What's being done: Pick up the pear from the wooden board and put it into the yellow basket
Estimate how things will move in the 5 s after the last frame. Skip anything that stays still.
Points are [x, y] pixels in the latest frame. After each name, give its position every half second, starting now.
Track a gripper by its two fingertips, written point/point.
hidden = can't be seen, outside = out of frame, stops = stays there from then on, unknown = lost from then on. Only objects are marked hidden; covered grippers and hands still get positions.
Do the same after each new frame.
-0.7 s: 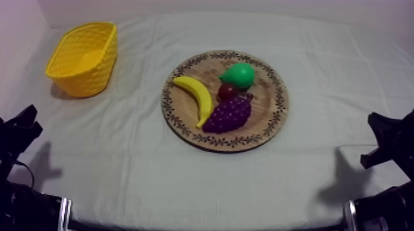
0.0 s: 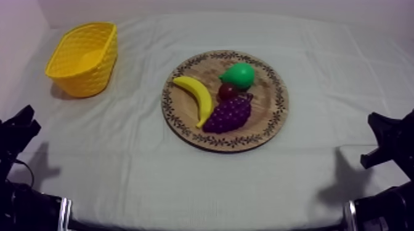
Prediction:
robot's left gripper: [26, 109]/[26, 109] [23, 104]/[23, 104] [9, 35]/[9, 35] outside outside [227, 2]/[228, 4] [229, 23]/[247, 56] [234, 46]/[252, 80] [233, 56]/[248, 88] [234, 70]/[246, 95] [236, 71]/[245, 91]

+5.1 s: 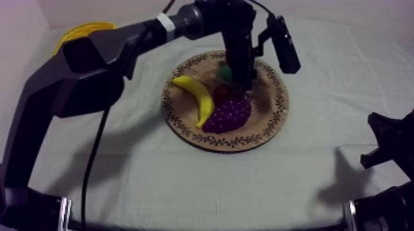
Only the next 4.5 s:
green pear: [235, 71] hidden hidden [76, 28] [90, 49] [94, 61] [94, 68] [97, 63] [98, 59] [94, 61]
robot's left gripper: [235, 67]/[245, 87] [213, 27]/[228, 45] outside [74, 14]/[93, 19] [65, 30]/[93, 36] [44, 16]/[75, 17] [10, 12]/[22, 8] [9, 64]/[10, 64] [30, 118]/[30, 118] [26, 109]/[26, 109]

